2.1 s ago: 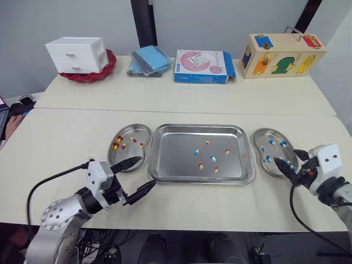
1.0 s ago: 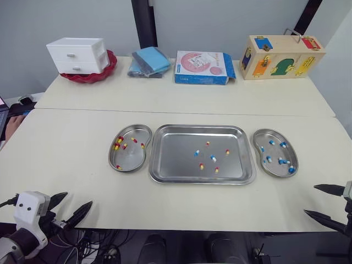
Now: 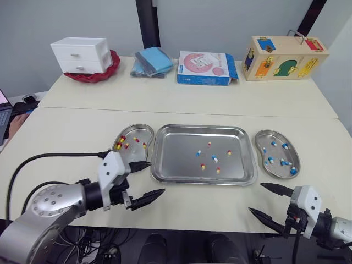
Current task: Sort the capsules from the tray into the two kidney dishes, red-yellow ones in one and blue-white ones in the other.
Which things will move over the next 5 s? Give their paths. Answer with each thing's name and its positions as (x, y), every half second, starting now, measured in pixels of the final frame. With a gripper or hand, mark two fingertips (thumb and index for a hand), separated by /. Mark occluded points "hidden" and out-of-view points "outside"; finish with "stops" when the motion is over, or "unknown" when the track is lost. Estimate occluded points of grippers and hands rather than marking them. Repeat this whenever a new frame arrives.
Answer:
red-yellow capsule: (203, 166) (204, 166) (204, 166) (204, 166) hidden hidden hidden hidden hidden hidden (139, 158)
left gripper: (152, 163)/(166, 189) (183, 156)/(190, 174) (199, 152)/(204, 169) (202, 156)/(206, 172) (204, 155)/(207, 166) (207, 153)/(209, 159) (170, 143)/(173, 148) (137, 143)/(141, 146) (126, 138)/(136, 143) (120, 131)/(137, 139) (111, 134)/(131, 144)
right gripper: (260, 184)/(248, 207) (258, 183)/(245, 206) (257, 182)/(243, 205) (257, 185)/(244, 207) (257, 184)/(243, 207) (257, 183)/(243, 206) (236, 181)/(226, 209) (218, 175)/(210, 204) (213, 172)/(205, 201) (211, 170)/(202, 199) (223, 171)/(214, 199)

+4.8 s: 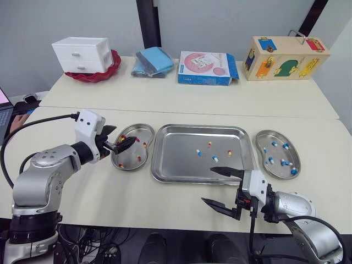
blue-white capsule: (199, 153) (199, 153) (199, 153) (199, 153) (199, 153) (199, 153) (199, 153) (198, 152) hidden hidden (212, 154)
left gripper: (117, 127)/(137, 137) (102, 146)/(123, 155) (87, 164)/(109, 173) (73, 183)/(96, 191) (99, 179)/(119, 193) (126, 176)/(141, 196) (144, 174)/(157, 198) (148, 172)/(161, 196) (149, 169)/(163, 192) (150, 168)/(164, 191) (156, 171)/(167, 198)
right gripper: (210, 169)/(201, 198) (244, 174)/(234, 201) (278, 180)/(267, 204) (313, 185)/(300, 207) (291, 186)/(279, 210) (269, 186)/(258, 214) (239, 175)/(227, 200) (207, 150)/(196, 164) (197, 149)/(188, 159) (194, 150)/(191, 155) (210, 152)/(207, 155)

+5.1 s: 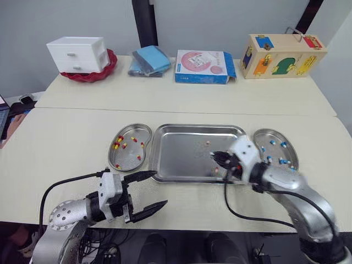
blue-white capsule: (212, 154) (265, 155) (284, 155) (279, 161) (278, 163) (278, 163) stops
left gripper: (157, 172)/(168, 200) (159, 167)/(168, 198) (164, 166)/(173, 196) (152, 164)/(166, 187) (120, 178)/(138, 195) (82, 196)/(104, 208) (98, 185)/(118, 202) (167, 158)/(176, 182) (208, 158)/(211, 174) (217, 158)/(220, 173) (220, 162)/(221, 177)
right gripper: (213, 152)/(211, 156) (267, 154)/(264, 157) (285, 155)/(282, 156) (288, 151)/(272, 157) (283, 162)/(268, 176) (277, 176)/(266, 199) (268, 175)/(258, 200) (259, 178)/(249, 203) (259, 182)/(247, 206) (260, 188)/(248, 211) (262, 190)/(249, 213)
human hand: (14, 117)/(25, 114) (10, 117)/(22, 115) (2, 114)/(18, 111) outside outside outside outside outside outside outside outside

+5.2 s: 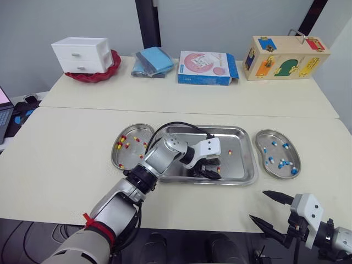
red-yellow capsule: (218, 170) hidden hidden hidden hidden hidden hidden (132, 153) stops
left gripper: (221, 163)/(222, 178) (222, 165)/(223, 174) (223, 162)/(224, 168) (206, 152)/(207, 158) (158, 145)/(161, 148) (126, 142)/(131, 143) (119, 138)/(130, 141) (102, 144)/(119, 147) (74, 164)/(94, 168) (70, 184)/(94, 192) (116, 186)/(131, 208)
right gripper: (262, 191)/(249, 215) (262, 191)/(248, 214) (261, 188)/(247, 211) (248, 180)/(236, 206) (229, 175)/(220, 204) (223, 172)/(214, 200) (221, 171)/(212, 199) (234, 170)/(223, 196) (271, 172)/(257, 193) (313, 183)/(298, 201) (313, 192)/(299, 214)

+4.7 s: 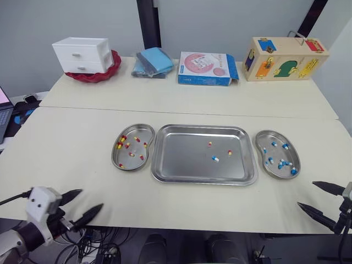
blue-white capsule: (216, 158) (214, 158) (214, 158) (214, 158) (214, 158) (218, 159) (236, 160) (254, 162) (268, 163) stops
left gripper: (83, 190)/(103, 203) (139, 183)/(150, 211) (145, 182)/(156, 210) (149, 178)/(160, 205) (152, 174)/(164, 201) (156, 171)/(168, 199) (161, 172)/(170, 202) (165, 173)/(173, 205) (161, 173)/(169, 203) (120, 164)/(140, 181) (89, 182)/(112, 191)
right gripper: (312, 183)/(297, 202) (314, 199)/(300, 222) (252, 185)/(240, 212) (240, 174)/(230, 193) (228, 163)/(220, 175) (223, 153)/(216, 160) (246, 153)/(239, 159) (270, 153)/(261, 158) (286, 153)/(275, 159) (271, 152)/(255, 170) (273, 171)/(258, 193)

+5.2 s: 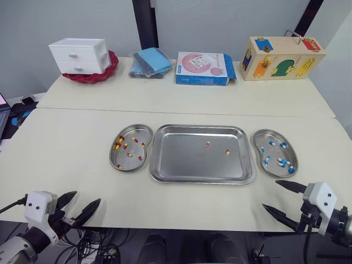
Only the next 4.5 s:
red-yellow capsule: (208, 144) (209, 144) (209, 144) (210, 145) (210, 145) hidden hidden hidden hidden (125, 145)
left gripper: (77, 191)/(101, 199) (102, 170)/(123, 183) (153, 136)/(171, 153) (186, 131)/(205, 142) (200, 137)/(216, 145) (208, 141)/(214, 144) (188, 136)/(191, 138) (153, 137)/(157, 139) (122, 142)/(128, 145) (117, 141)/(127, 144)
right gripper: (275, 181)/(262, 204) (268, 179)/(254, 201) (259, 177)/(243, 196) (257, 174)/(239, 191) (258, 176)/(239, 193) (258, 178)/(239, 195) (252, 176)/(235, 195) (238, 174)/(224, 198) (220, 171)/(211, 199) (218, 167)/(208, 194)

